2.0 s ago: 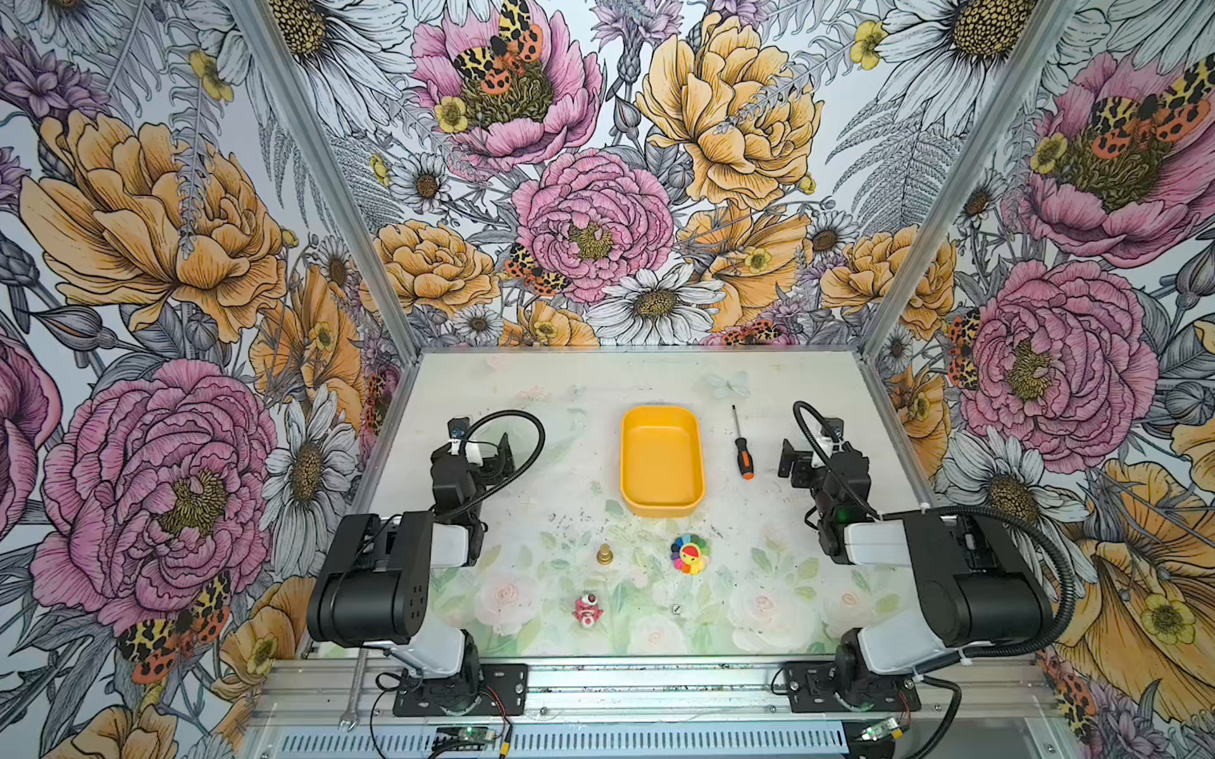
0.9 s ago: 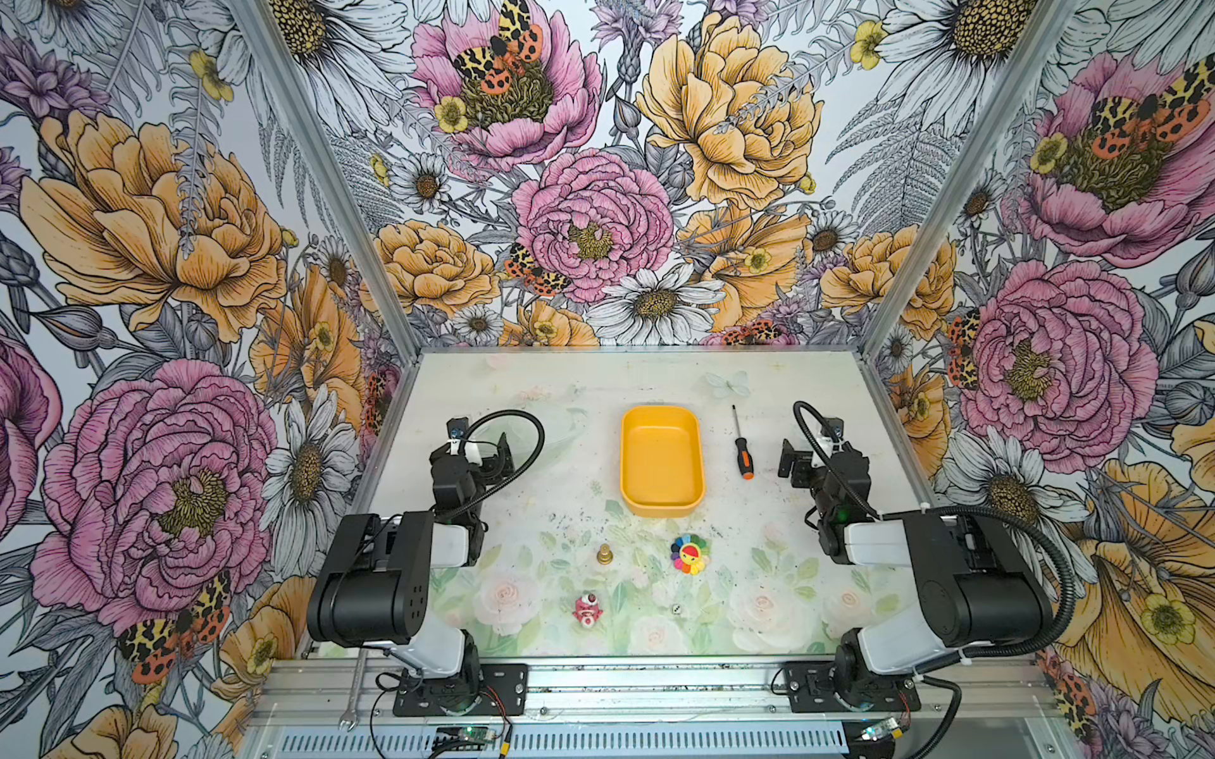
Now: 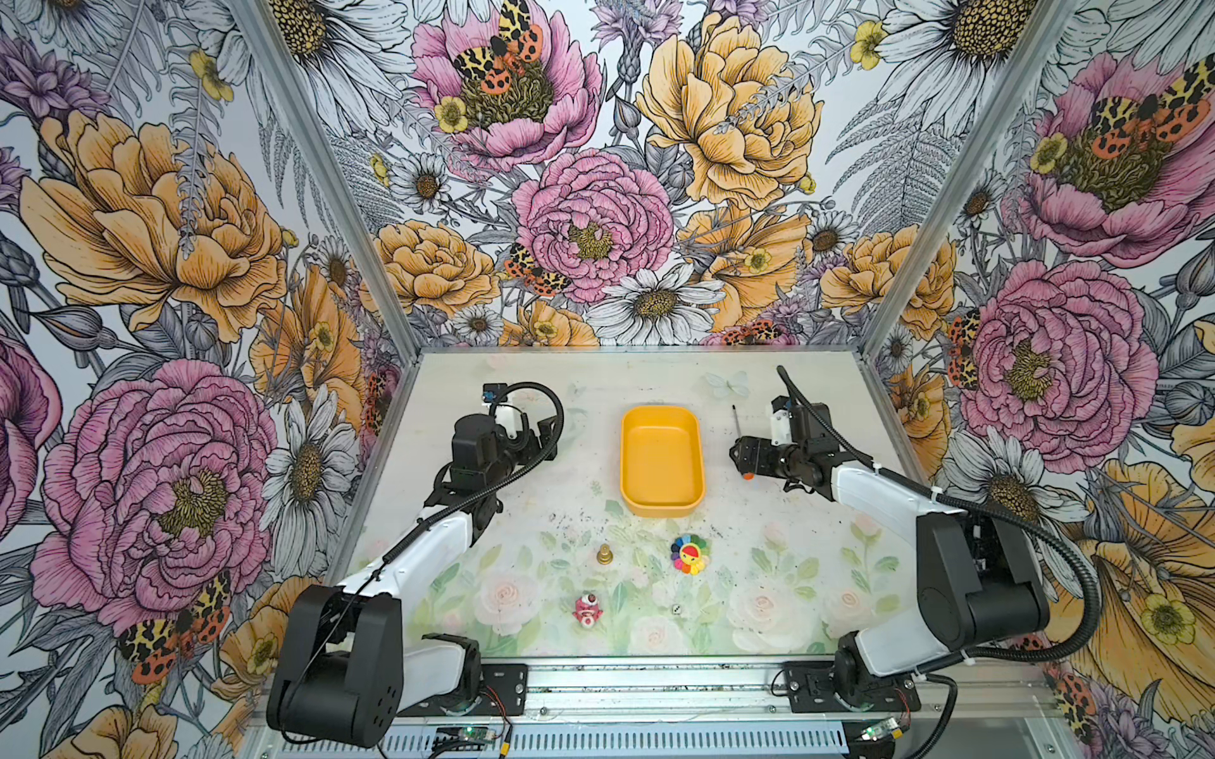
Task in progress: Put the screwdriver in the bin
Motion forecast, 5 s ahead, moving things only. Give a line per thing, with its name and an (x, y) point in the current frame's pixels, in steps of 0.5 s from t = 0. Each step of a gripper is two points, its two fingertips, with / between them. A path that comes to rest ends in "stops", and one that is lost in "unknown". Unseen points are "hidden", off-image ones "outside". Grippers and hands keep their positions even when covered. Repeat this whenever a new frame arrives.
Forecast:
black and orange screwdriver: (742, 446) (742, 446) (742, 446) (742, 446) (742, 446) (742, 446) (746, 438) (706, 393) (678, 422) (668, 457) (668, 469)
right gripper: (737, 469)/(735, 446) (735, 467)/(733, 448) (738, 467)/(736, 446) (738, 467)/(738, 446) (738, 465)/(738, 446) (740, 463)/(740, 450) (740, 457)/(740, 444) (700, 414)/(700, 399) (670, 446)/(670, 432) (661, 480)/(663, 467) (659, 488)/(663, 474)

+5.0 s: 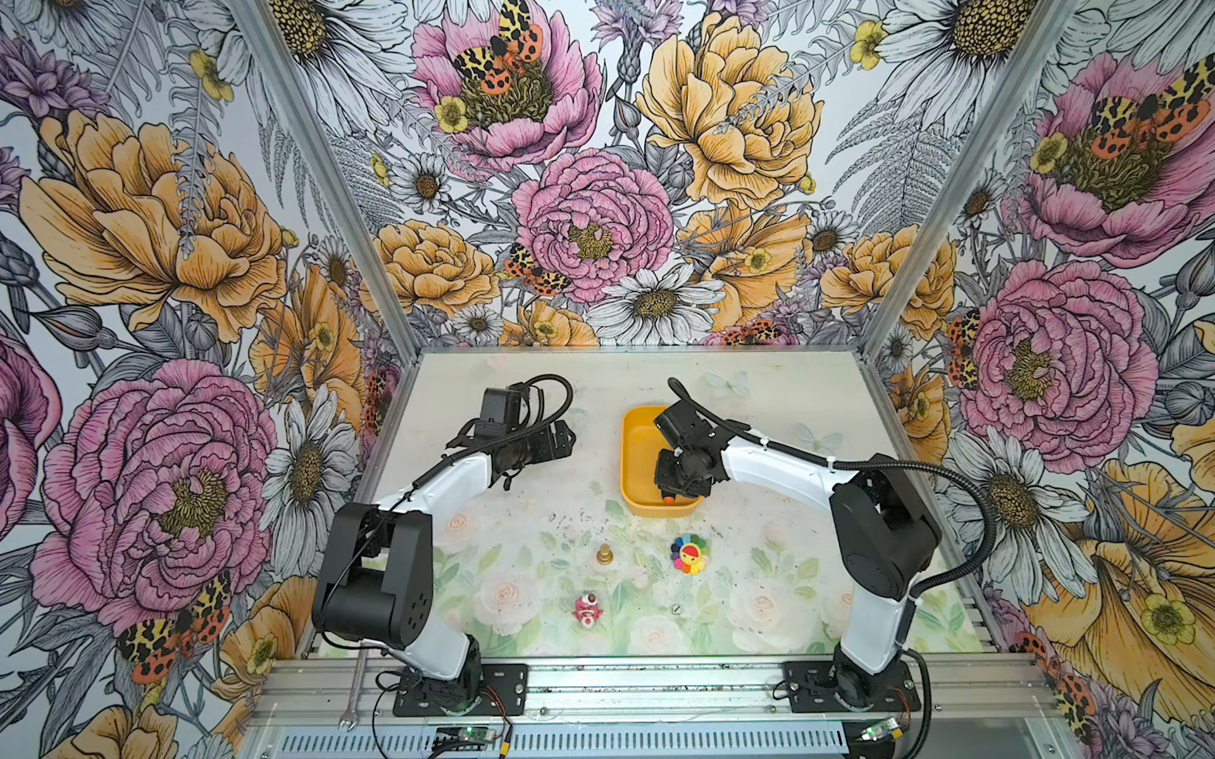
left gripper: (571, 452)/(570, 425) (573, 454)/(571, 427) (573, 454)/(571, 427) (573, 454)/(571, 427) (575, 454)/(573, 427) (576, 455)/(575, 428) (577, 455)/(575, 429) (577, 455)/(575, 429) (572, 455)/(570, 427) (548, 464)/(548, 430) (508, 457)/(505, 420)
right gripper: (659, 488)/(663, 474) (657, 491)/(661, 478) (657, 493)/(661, 480) (655, 493)/(661, 480) (655, 493)/(661, 478) (657, 493)/(659, 473) (660, 490)/(660, 466) (667, 478)/(664, 452) (727, 468)/(720, 438) (793, 472)/(790, 436) (812, 488)/(816, 449)

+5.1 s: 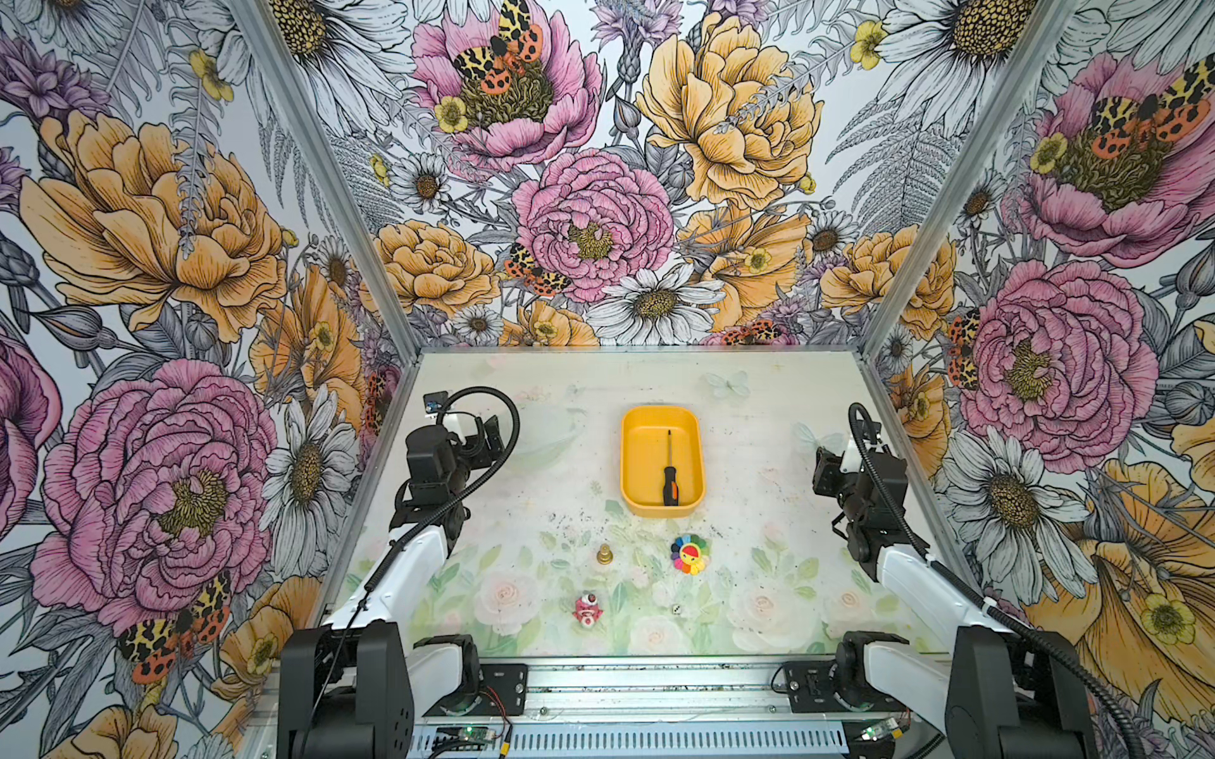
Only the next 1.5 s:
right gripper: (814, 491)/(820, 452) (809, 486)/(814, 446) (792, 486)/(795, 444) (790, 484)/(794, 444)

